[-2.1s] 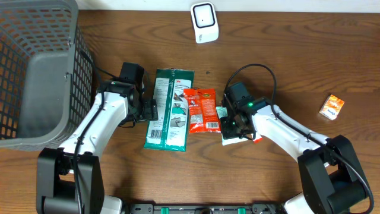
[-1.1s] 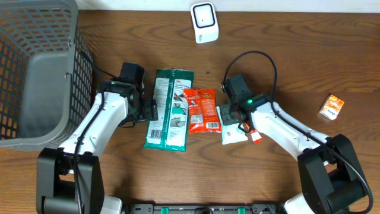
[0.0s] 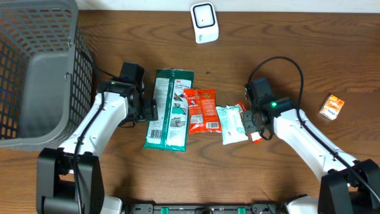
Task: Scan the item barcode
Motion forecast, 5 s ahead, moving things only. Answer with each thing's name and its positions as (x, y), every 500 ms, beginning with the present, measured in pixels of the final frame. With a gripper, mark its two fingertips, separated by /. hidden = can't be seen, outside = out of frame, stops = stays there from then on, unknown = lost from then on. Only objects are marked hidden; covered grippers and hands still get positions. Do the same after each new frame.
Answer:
robot's right gripper: (251, 122)/(260, 121) (251, 125)/(259, 124) (251, 124)/(255, 123) (249, 128)/(256, 126) (252, 129)/(259, 128) (253, 127)/(263, 126) (257, 118)/(267, 117) (258, 123)/(266, 122) (256, 125)/(262, 123) (258, 122)/(264, 122) (257, 126)/(261, 126)

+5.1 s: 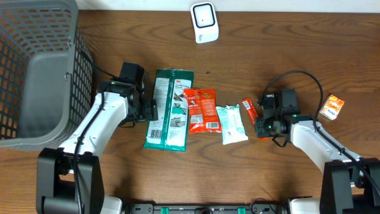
red stick sachet: (255, 118) (264, 115) (280, 111) (282, 113) (274, 111) (270, 111) stops
robot's right gripper: (257, 127)/(260, 126) (266, 121)/(266, 121) (291, 115)/(291, 115) (285, 118)/(285, 118) (274, 121)/(274, 121) (265, 120)/(270, 118) (254, 107)/(257, 107) (276, 115)/(276, 115) (267, 128)/(267, 128) (260, 124)/(263, 124) (261, 111)/(276, 110)

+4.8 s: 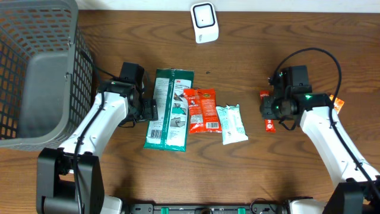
red stick sachet: (267, 111) (267, 111) (267, 111) (267, 111) (267, 111) (267, 111) (267, 111) (269, 103) (280, 65) (267, 31) (226, 23)
robot's right gripper: (262, 109)/(274, 110) (261, 116)/(273, 115) (264, 118)/(274, 117) (265, 119)/(273, 119) (269, 119)/(269, 119) (269, 119)/(269, 119) (269, 119)/(269, 119) (270, 111)/(270, 111) (280, 75)/(280, 75) (262, 42)/(262, 42) (215, 26)/(215, 26)

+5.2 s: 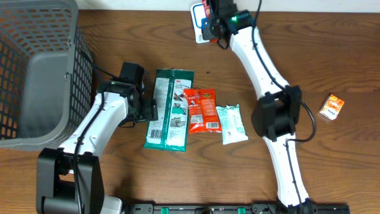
red stick sachet: (210, 20) (211, 26) (213, 32) (243, 52) (281, 76) (304, 96) (309, 106) (316, 108) (322, 110) stops
robot's right gripper: (212, 29)/(212, 29) (211, 32)/(211, 32) (216, 42)/(216, 42) (270, 45)/(270, 45) (293, 80)/(293, 80) (311, 109)/(311, 109) (298, 107)/(315, 109) (293, 106)/(293, 106) (315, 112)/(315, 113) (286, 109)/(291, 111) (248, 109)/(257, 112)

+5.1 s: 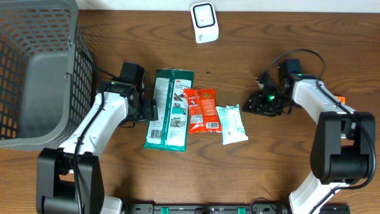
pale mint packet: (232, 124) (232, 124) (241, 122) (259, 119) (266, 118) (269, 117) stops
robot's right gripper: (242, 109)/(252, 112) (228, 110)/(237, 110) (235, 114)/(235, 114) (276, 111)/(284, 115) (278, 125)/(288, 131) (258, 131)/(268, 135) (227, 122)/(237, 125) (257, 112)/(273, 111) (258, 114)/(288, 111) (276, 107)/(306, 110) (281, 105)/(309, 110)

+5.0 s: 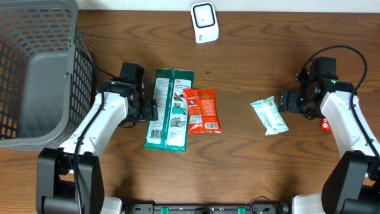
pale mint packet: (270, 116) (267, 116) (263, 116) (260, 116) (255, 116) (250, 115) (245, 114) stops
robot's right gripper: (281, 106)/(309, 110) (270, 113)/(297, 117) (260, 112)/(283, 115) (244, 111)/(266, 109) (247, 106)/(271, 103) (253, 120)/(279, 126) (240, 120)/(262, 125) (248, 113)/(273, 115) (229, 119)/(254, 110) (230, 118)/(241, 113) (237, 118)/(247, 112)

